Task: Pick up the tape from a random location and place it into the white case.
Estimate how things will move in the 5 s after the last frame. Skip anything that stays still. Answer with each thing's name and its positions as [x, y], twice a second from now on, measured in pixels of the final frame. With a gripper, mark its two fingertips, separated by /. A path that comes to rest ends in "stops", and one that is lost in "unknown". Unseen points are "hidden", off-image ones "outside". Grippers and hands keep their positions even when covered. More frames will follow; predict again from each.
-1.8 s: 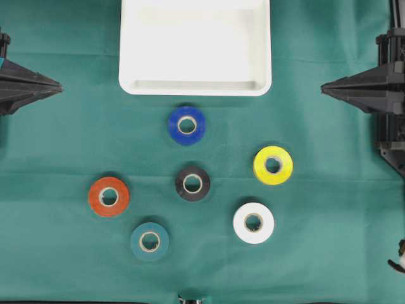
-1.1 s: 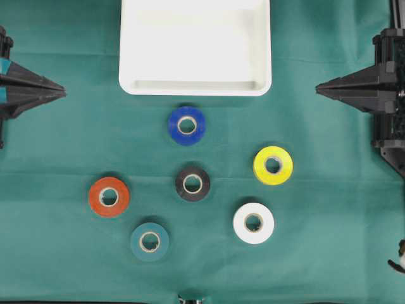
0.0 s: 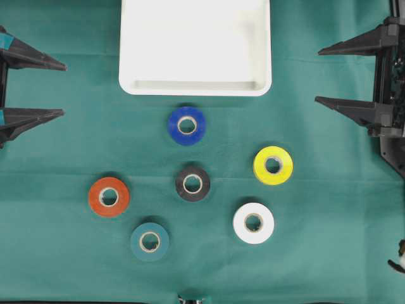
robot's left gripper: [68, 64]/[63, 121] [65, 117]/[44, 175] [62, 132]/[37, 190] [88, 143]/[63, 200] [96, 148]/[73, 204] [103, 151]/[84, 201] [103, 152]/[85, 201] [109, 155]/[92, 202] [119, 162]/[105, 204] [120, 163]/[106, 202] [122, 163]/[109, 202]
robot's right gripper: [321, 104]/[323, 48] [321, 104]/[323, 47] [320, 104]/[322, 48] [320, 104]/[322, 48] [320, 105]/[322, 50] [320, 105]/[321, 50] [319, 105]/[320, 50] [315, 106]/[317, 51] [314, 107]/[316, 53] stops

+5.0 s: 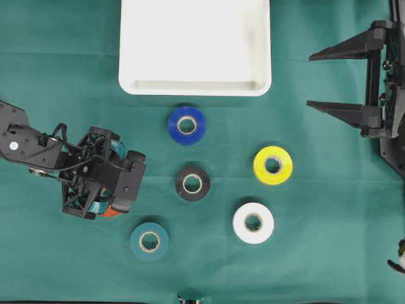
orange-red tape roll: [109, 197] [106, 195] [105, 195] [103, 197] [93, 197] [83, 193] [86, 182] [102, 113] [89, 43] [94, 35] [145, 25]
robot's left gripper: [122, 163]/[109, 202] [113, 173]/[108, 189] [112, 177]/[109, 185] [110, 177]/[107, 187] [102, 176]/[98, 187] [90, 167]/[86, 179] [93, 157]/[89, 170] [104, 86]/[104, 98] [86, 21]/[90, 32] [89, 15]/[93, 26] [146, 4]/[148, 15]

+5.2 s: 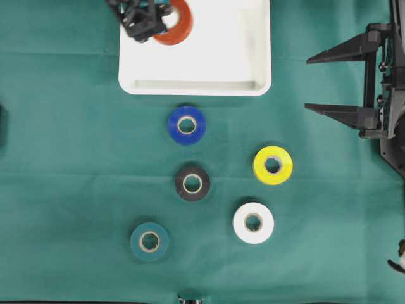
orange-red tape roll: [168, 20] [191, 21] [192, 30] [194, 35] [194, 41] [193, 47] [193, 48] [193, 48] [193, 48] [193, 48] hidden
robot's left gripper: outside/[172, 8] outside/[193, 7] [193, 11]/[195, 20] [194, 20]/[196, 29] [196, 23]/[198, 32] [193, 15]/[199, 43] [192, 9]/[200, 48] outside/[199, 37] outside/[188, 8] outside/[183, 34] [189, 52]/[182, 104]

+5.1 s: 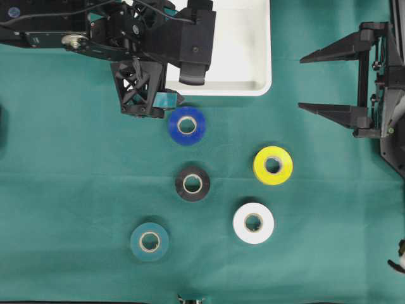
robot's left gripper: [188, 52]/[181, 104] [155, 46]/[149, 101] [92, 40]/[89, 100] [74, 54]/[72, 109] [72, 59]/[72, 112] stops
robot's right gripper: [302, 109]/[303, 57] [304, 109]/[306, 56] [305, 109]/[307, 56] [306, 110]/[307, 57] [306, 109]/[307, 57] [308, 126]/[306, 73] [320, 173]/[307, 121] [322, 183]/[306, 132] [284, 194]/[268, 143] [220, 212]/[206, 159] [190, 220]/[176, 167]

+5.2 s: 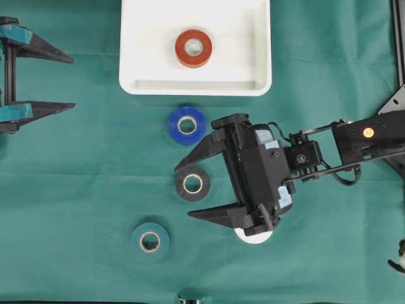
robot's right gripper: [191, 220]/[178, 167] [189, 219]/[178, 169] [196, 216]/[189, 168] [203, 216]/[196, 168] [202, 214]/[195, 167] [200, 215]/[193, 169] [197, 221]/[190, 179] [196, 221]/[189, 181] [197, 220]/[192, 181] [193, 212]/[190, 189] [190, 203]/[188, 190]

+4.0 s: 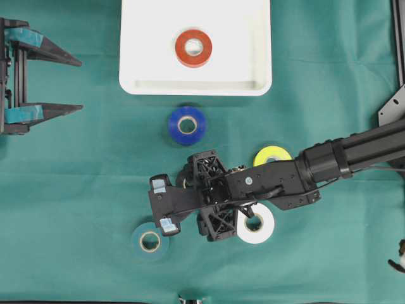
black tape roll: [192, 184] [192, 183] [192, 182] [191, 181] [196, 179] [196, 173] [199, 164] [200, 162] [200, 161] [200, 161] hidden
robot's right gripper: [197, 220]/[192, 181] [193, 212]/[190, 189] [190, 203]/[188, 190] [190, 203]/[189, 190] [196, 201]/[195, 188] [197, 197]/[195, 182] [200, 190]/[199, 173] [202, 188]/[200, 172] [202, 188]/[200, 172] [202, 188]/[201, 172] [197, 164]/[197, 148]

